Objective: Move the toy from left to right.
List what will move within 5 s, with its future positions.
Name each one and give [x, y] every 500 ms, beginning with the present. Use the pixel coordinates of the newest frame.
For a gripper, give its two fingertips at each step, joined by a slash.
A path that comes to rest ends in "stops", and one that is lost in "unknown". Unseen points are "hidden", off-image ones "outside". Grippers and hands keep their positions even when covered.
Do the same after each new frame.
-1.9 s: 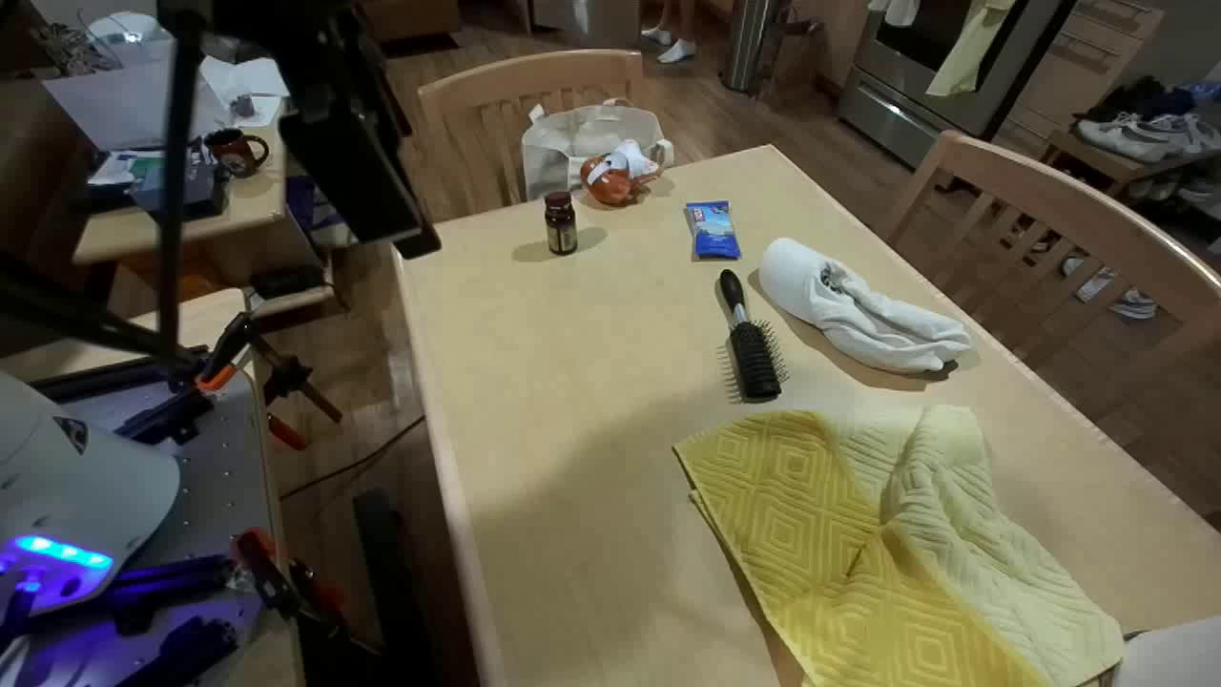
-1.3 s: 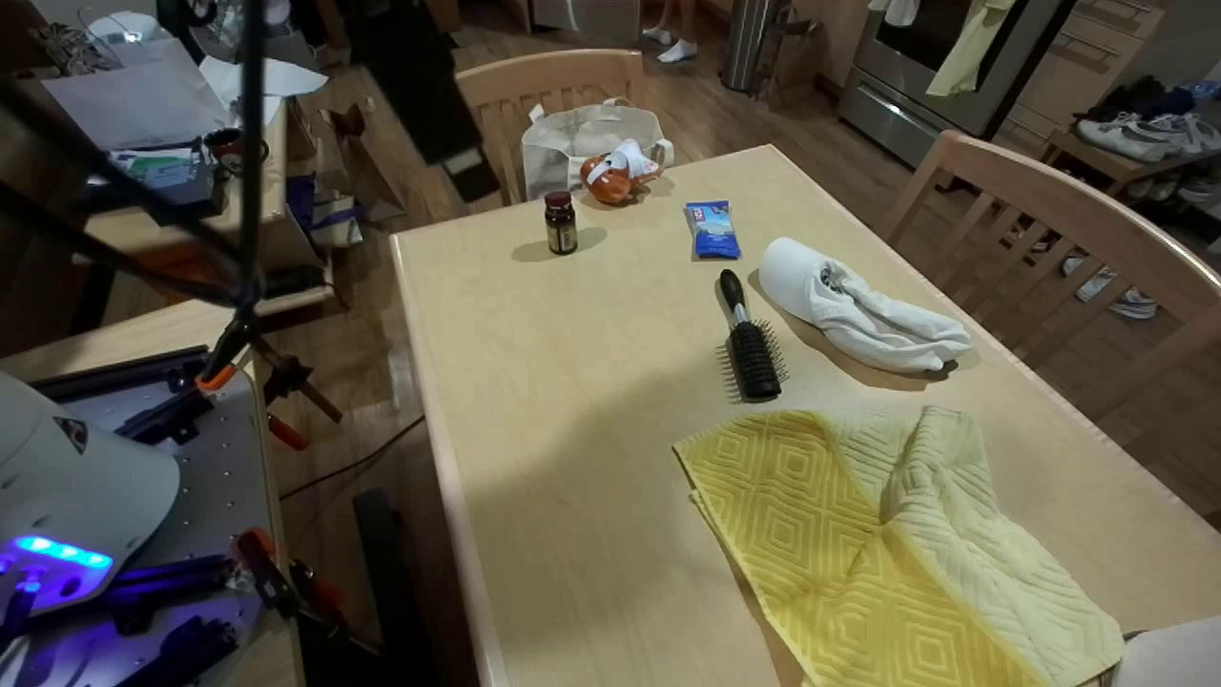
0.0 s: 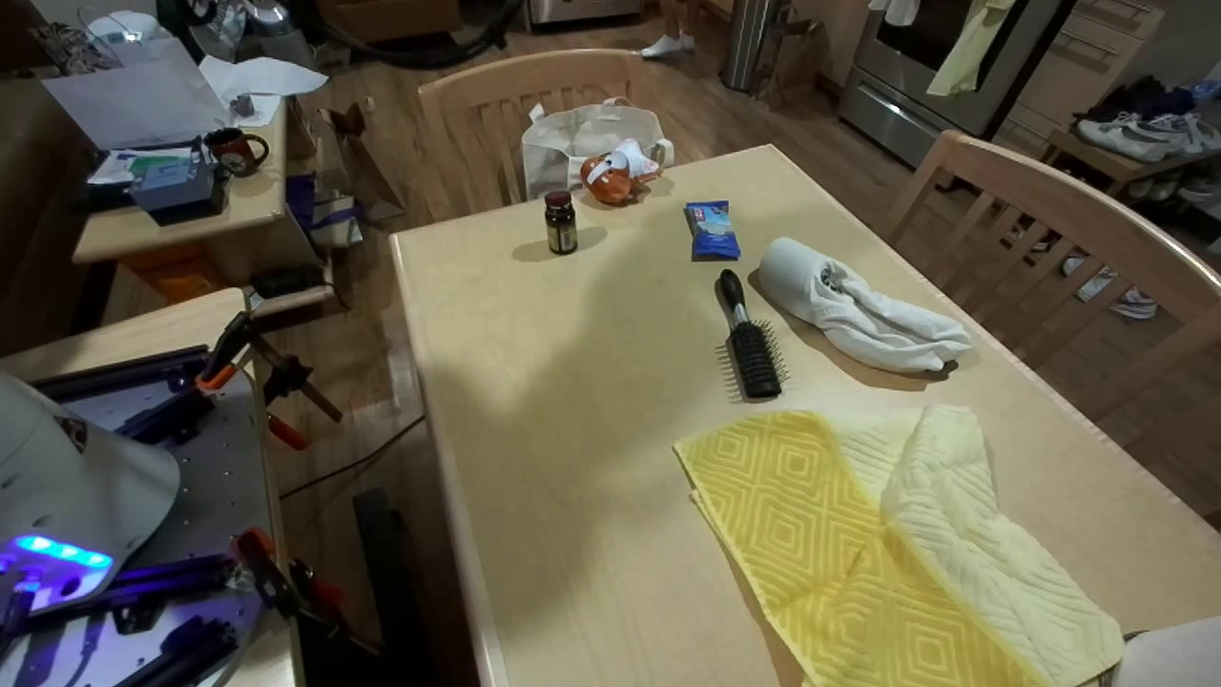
gripper: outside [580, 44]/[521, 46] [599, 83]/[544, 81] [561, 134]/[521, 120] [559, 151]/[523, 137] [625, 108]/[587, 94] [648, 35]/[601, 17] [627, 9]/outside [623, 15]/outside [610, 82]/[567, 58] [614, 108]/[577, 85]

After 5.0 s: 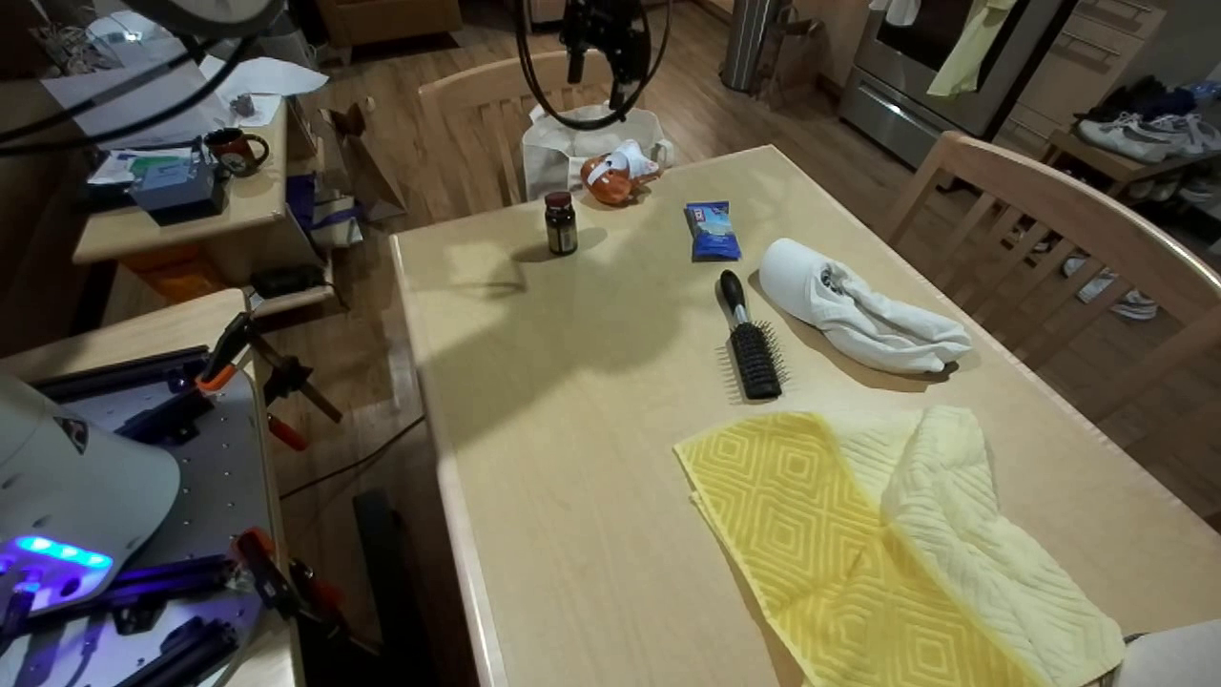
orange and white plush toy: [616, 174] [616, 174] [616, 174] [617, 174] [618, 175] [621, 154] [624, 131] [631, 128] [643, 159] [645, 189] [639, 223]
gripper: [614, 108]/[577, 85] [613, 106]/[578, 81] [609, 123]/[585, 96] [616, 175]/[597, 154] [619, 191]/[608, 178] [618, 172]/[614, 168] [619, 131]/[615, 128] [635, 138]/[629, 136] [631, 159]/[624, 156] [652, 198]/[646, 194] [638, 243]/[631, 238]

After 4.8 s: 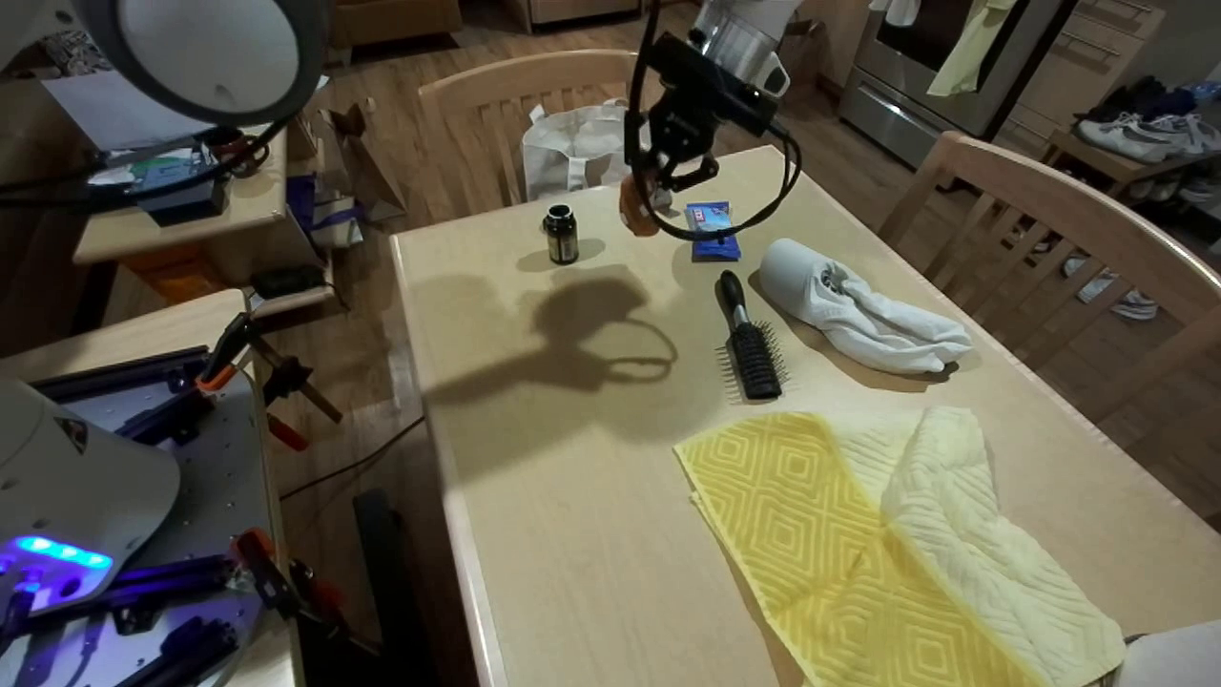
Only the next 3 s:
orange and white plush toy: [641, 202] [635, 253] [629, 304] [596, 380] [573, 419] [581, 427] [594, 431]
gripper: [642, 209]/[635, 205] [636, 306]/[630, 301] [633, 324]/[627, 318] [580, 417]/[576, 408] [555, 447]/[550, 430] [624, 446]/[601, 394] [692, 429]/[656, 361]

